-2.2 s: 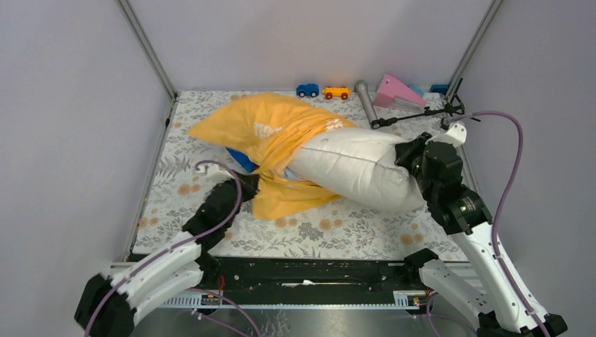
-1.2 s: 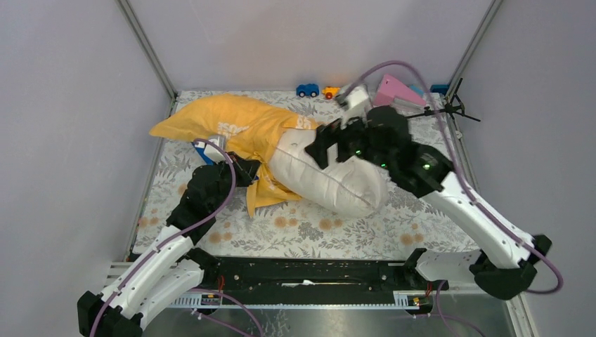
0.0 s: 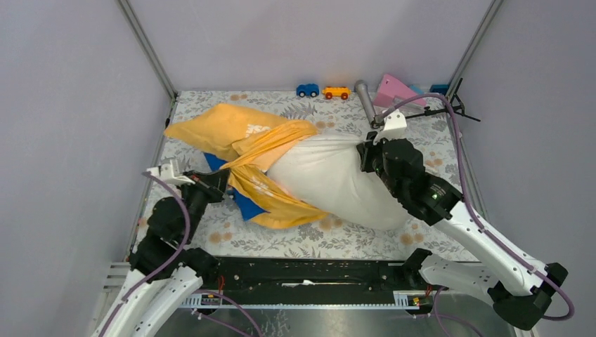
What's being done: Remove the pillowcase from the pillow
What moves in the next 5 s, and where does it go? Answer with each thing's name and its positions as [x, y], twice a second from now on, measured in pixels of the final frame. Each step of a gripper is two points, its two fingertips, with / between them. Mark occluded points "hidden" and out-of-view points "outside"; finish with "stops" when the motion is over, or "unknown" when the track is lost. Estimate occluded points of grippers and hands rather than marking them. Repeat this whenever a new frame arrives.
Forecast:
white pillow: [312, 171] [305, 181] [295, 161] [295, 166] [295, 164] [297, 161] [309, 158] [346, 159] [341, 159] [338, 160] [336, 160]
yellow and blue pillowcase: [246, 159] [225, 168] [239, 163] [232, 168] [228, 167] [225, 164] [236, 161] [278, 165] [271, 161] [265, 157] [262, 154]
robot's left gripper: [226, 167]/[226, 167] [235, 132]/[235, 132] [229, 146]/[256, 141] [235, 177]/[260, 173] [239, 180]/[265, 176] [256, 179]/[284, 178] [229, 185]/[232, 183] [207, 186]/[218, 177] [248, 177]/[266, 170] [295, 181]/[323, 182] [287, 175]/[307, 175]
robot's right gripper: [361, 144]/[361, 144] [327, 139]/[348, 135] [340, 148]/[368, 142] [331, 183]/[354, 177] [323, 180]/[346, 176] [322, 176]/[341, 172] [355, 171]/[355, 171] [398, 173]/[401, 175] [370, 161]/[395, 168] [366, 162]/[392, 167] [358, 151]/[384, 151]

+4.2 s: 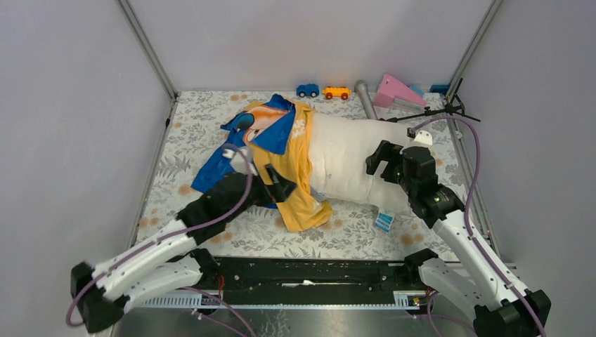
white pillow: [339, 159] [337, 160] [335, 161] [332, 161] [330, 164] [334, 168] [334, 169] [338, 169] stops
yellow and blue pillowcase: [266, 159] [263, 156] [260, 153] [257, 150] [256, 149] [259, 149] [259, 151] [268, 157] [268, 163] [265, 170] [264, 171]
robot's left gripper: [274, 187]/[295, 184] [291, 180]/[320, 181] [287, 174]/[301, 174] [257, 171]/[269, 168] [260, 170]/[261, 169] [265, 171]/[266, 171] [259, 174]/[259, 174] [249, 174]/[250, 174] [237, 182]/[237, 181] [232, 185]/[232, 184] [228, 180]/[231, 177]
robot's right gripper: [367, 159]/[392, 165] [367, 160]/[394, 164] [337, 164]/[362, 160] [356, 166]/[356, 166] [368, 163]/[372, 164] [315, 165]/[342, 154] [326, 168]/[326, 168] [359, 167]/[359, 167] [366, 173]/[366, 173] [370, 173]/[370, 173] [364, 166]/[381, 169]

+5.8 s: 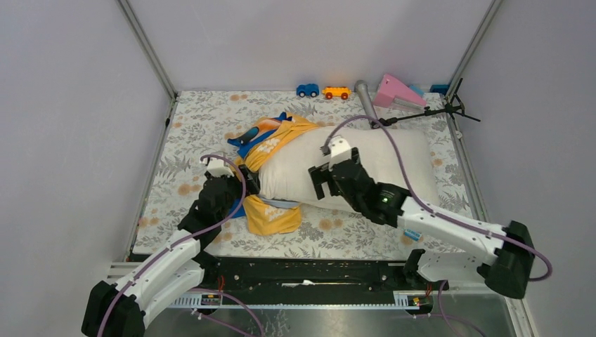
white pillow: [346, 169] [346, 169] [361, 168] [377, 165] [360, 151] [307, 145] stops
yellow and blue pillowcase: [266, 171] [267, 170] [270, 179] [272, 188] [253, 184] [239, 187] [242, 174] [247, 134] [232, 154] stops
robot's left gripper: [238, 176]/[260, 173] [242, 178]/[258, 175] [250, 174]/[252, 174] [235, 178]/[237, 177] [206, 188]/[207, 187] [209, 186]/[210, 185] [233, 168]/[235, 167] [239, 94]/[262, 81] [215, 157]/[241, 151] [211, 170]/[238, 166] [210, 163]/[233, 159]
robot's right gripper: [315, 179]/[341, 166] [323, 181]/[327, 179] [377, 167]/[377, 167] [398, 157]/[398, 157] [360, 114]/[360, 114] [294, 105]/[322, 97] [342, 150]/[370, 146] [349, 150]/[377, 148] [381, 154]/[407, 159] [383, 160]/[409, 161] [394, 163]/[419, 168]

